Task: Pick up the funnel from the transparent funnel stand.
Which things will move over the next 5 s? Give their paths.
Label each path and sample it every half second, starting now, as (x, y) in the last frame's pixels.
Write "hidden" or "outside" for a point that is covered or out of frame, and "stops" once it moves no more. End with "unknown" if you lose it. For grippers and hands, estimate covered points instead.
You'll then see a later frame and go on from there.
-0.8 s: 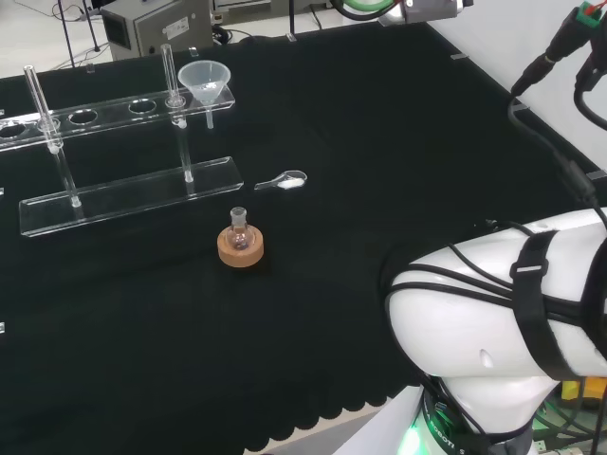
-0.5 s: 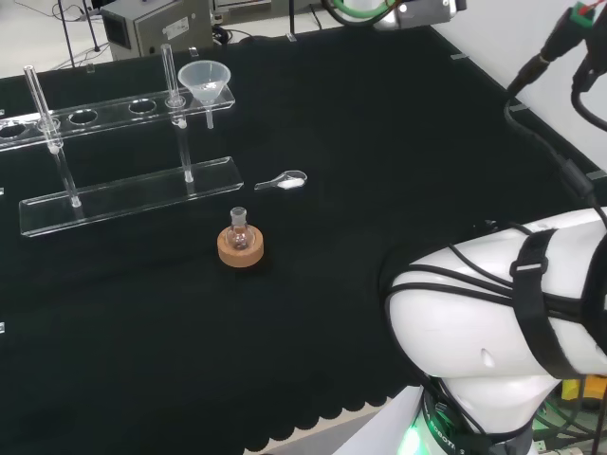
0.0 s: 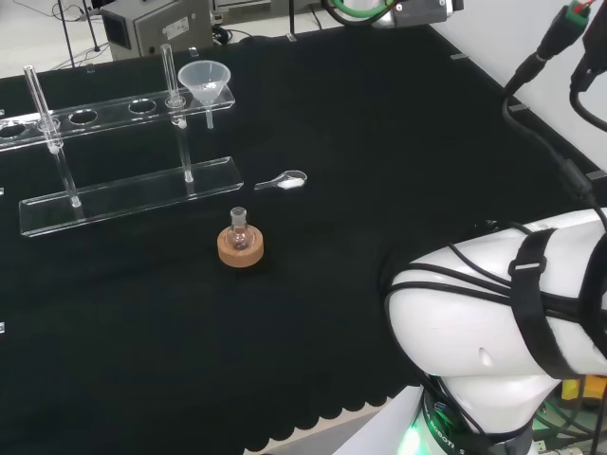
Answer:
robot's hand: outside outside outside outside (223, 9) (204, 34) (195, 53) (194, 65) (199, 71) (199, 76) (201, 77)

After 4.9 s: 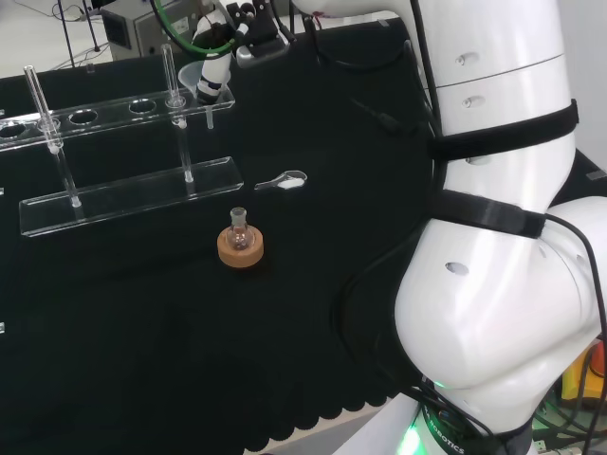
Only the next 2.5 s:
translucent plastic funnel: (206, 86) (206, 86) (206, 86) (206, 76) (207, 58) (208, 41)
robot's hand: (202, 77) (199, 78) (197, 80) (192, 78) (203, 96) (200, 46)

